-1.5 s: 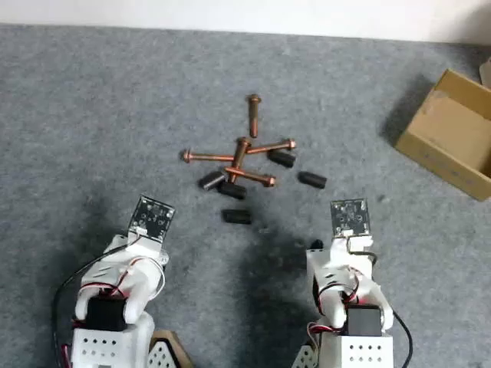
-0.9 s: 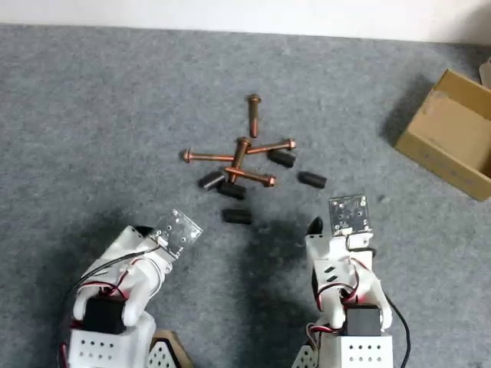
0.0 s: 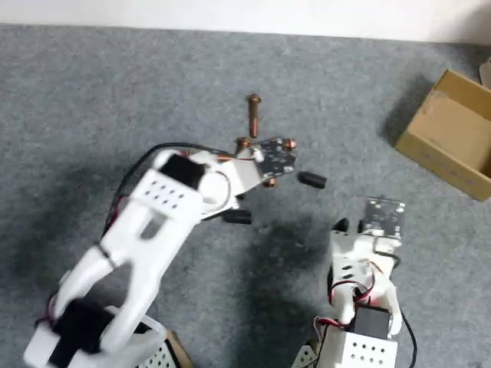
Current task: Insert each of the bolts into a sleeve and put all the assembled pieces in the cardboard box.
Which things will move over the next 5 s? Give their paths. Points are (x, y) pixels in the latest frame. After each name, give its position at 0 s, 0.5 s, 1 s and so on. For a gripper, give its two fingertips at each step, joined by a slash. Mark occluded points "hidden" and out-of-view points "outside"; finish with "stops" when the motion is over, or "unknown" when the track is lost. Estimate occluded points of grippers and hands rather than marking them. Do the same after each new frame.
copper bolt: (251, 176) hidden hidden hidden hidden (251, 176) (252, 175) (253, 172) (253, 169) (254, 166) hidden
left gripper: (209, 176)/(216, 201) (223, 173)/(227, 197) (237, 170)/(238, 193) (250, 167)/(248, 190) (255, 169)/(252, 192) (255, 167)/(251, 186) (255, 169)/(253, 182) (256, 166)/(255, 178) (256, 163)/(257, 174) (257, 160)/(259, 169) (239, 153)/(245, 161)
right gripper: (345, 219)/(362, 221) (350, 215)/(366, 218) (354, 211)/(370, 215) (357, 208)/(373, 212) (353, 208)/(369, 211) (353, 208)/(369, 211) (353, 208)/(368, 211) (351, 208)/(367, 210) stops

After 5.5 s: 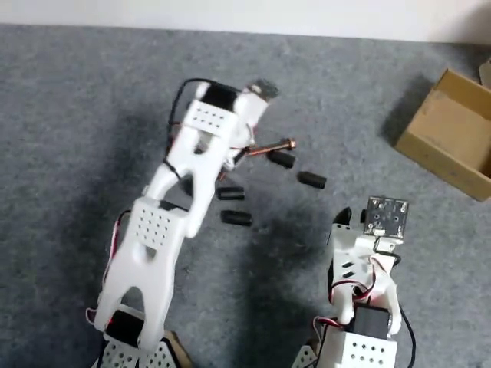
copper bolt: hidden hidden hidden (172, 181) (154, 197) stops
left gripper: (221, 146)/(230, 153) (204, 154)/(214, 159) (187, 162)/(197, 166) (169, 171)/(180, 175) (150, 186)/(161, 189) stops
right gripper: (348, 207)/(364, 209) (348, 207)/(364, 209) (348, 207)/(364, 209) (349, 207)/(366, 210) (355, 209)/(374, 212) (321, 229)/(343, 224) (326, 219)/(344, 207) (319, 208)/(336, 192) (312, 196)/(328, 178) (311, 194)/(323, 174) (310, 192)/(319, 171)

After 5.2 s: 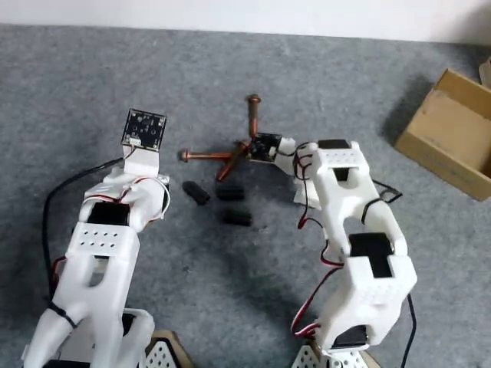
copper bolt: (154, 197) (154, 197) (154, 197) (154, 198) (155, 199) (168, 189) (181, 180) (187, 170) (187, 161) (187, 152) (224, 169)
black sleeve: hidden hidden hidden hidden hidden hidden (316, 191) (307, 192) (291, 193) (275, 195) (275, 197)
left gripper: (150, 188)/(161, 189) (150, 187)/(161, 189) (150, 188)/(161, 190) (150, 189)/(161, 191) (150, 190)/(162, 192) (164, 178)/(176, 180) (178, 167)/(189, 168) (182, 157)/(195, 158) (181, 150)/(194, 150) (180, 143)/(194, 142) (218, 162)/(233, 166)
right gripper: (309, 192)/(317, 169) (310, 188)/(316, 171) (310, 186)/(317, 172) (311, 178)/(320, 166) (311, 165)/(325, 157) (310, 174)/(324, 167) (308, 183)/(322, 177) (297, 187)/(312, 181) (281, 187)/(297, 181) (265, 188)/(282, 182) (265, 190)/(281, 183)

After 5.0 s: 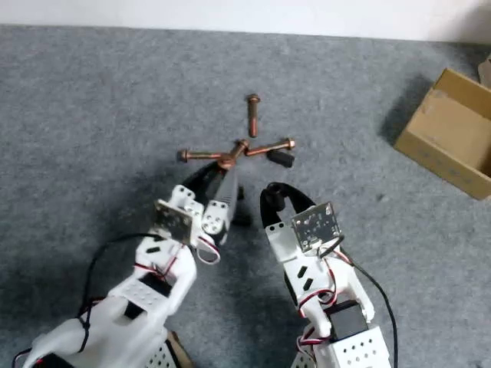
copper bolt: (224, 169) (229, 163) (220, 155) (211, 151) (230, 161) (252, 173) (252, 174) (252, 176) (252, 179) (251, 181) (255, 186)
black sleeve: (275, 197) (275, 199) (270, 202) (270, 202) (269, 205) stops
left gripper: (218, 162)/(233, 166) (223, 154)/(239, 156) (211, 143)/(229, 146) (193, 138)/(209, 135) (211, 148)/(227, 143) (234, 158)/(251, 153) (234, 158)/(251, 154) (232, 160)/(250, 156) (232, 165)/(250, 160) (232, 167)/(250, 162) (237, 171)/(255, 167)
right gripper: (265, 190)/(281, 183) (264, 192)/(280, 186) (259, 196)/(275, 189) (259, 196)/(275, 189) (257, 199)/(273, 192) stops

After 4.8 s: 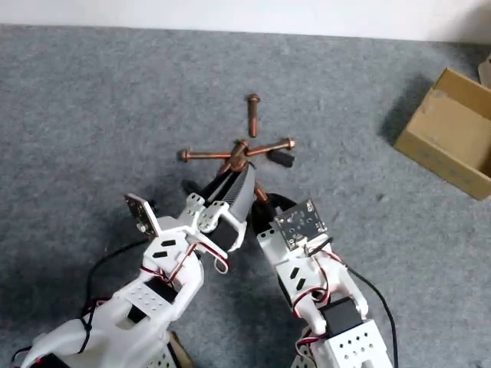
copper bolt: (251, 182) (261, 191) (267, 199) (272, 196) (273, 200) (282, 197) (292, 199) (307, 197) (328, 205) (354, 205) (401, 174)
black sleeve: (267, 208) (268, 209) (271, 208) (276, 209) (276, 205) (283, 201) (293, 200) (307, 197) (328, 204) (355, 203) hidden
left gripper: (232, 169)/(250, 163) (245, 175)/(262, 173) (254, 182)/(272, 182) (258, 181)/(277, 187) (252, 182)/(278, 191) (252, 179)/(278, 189) (251, 182)/(279, 190) (243, 189)/(270, 196) (241, 187)/(252, 189) (240, 188)/(244, 189) (239, 189)/(244, 191)
right gripper: (255, 201)/(272, 194) (256, 202)/(272, 195) (260, 200)/(276, 193) (265, 202)/(283, 196) (268, 199)/(285, 192) (274, 193)/(291, 186) (283, 190)/(300, 183) (298, 189)/(315, 182) (320, 197)/(337, 194) (347, 196)/(363, 196) (395, 167)/(410, 169)

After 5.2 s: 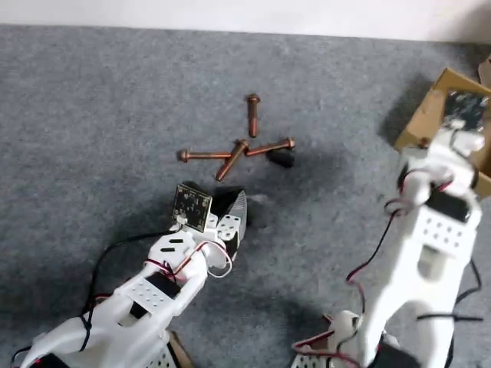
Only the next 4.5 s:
open cardboard box: (460, 135) (460, 135) (460, 135) (460, 135) (463, 135) (466, 135) (464, 147) (461, 156) (462, 160) (462, 165)
right gripper: (419, 150)/(434, 153) (466, 136)/(480, 142) (479, 137)/(489, 144) outside outside (477, 166)/(489, 174) (474, 170)/(489, 180) (467, 171)/(486, 184) (465, 175)/(485, 188) (469, 182)/(488, 196)

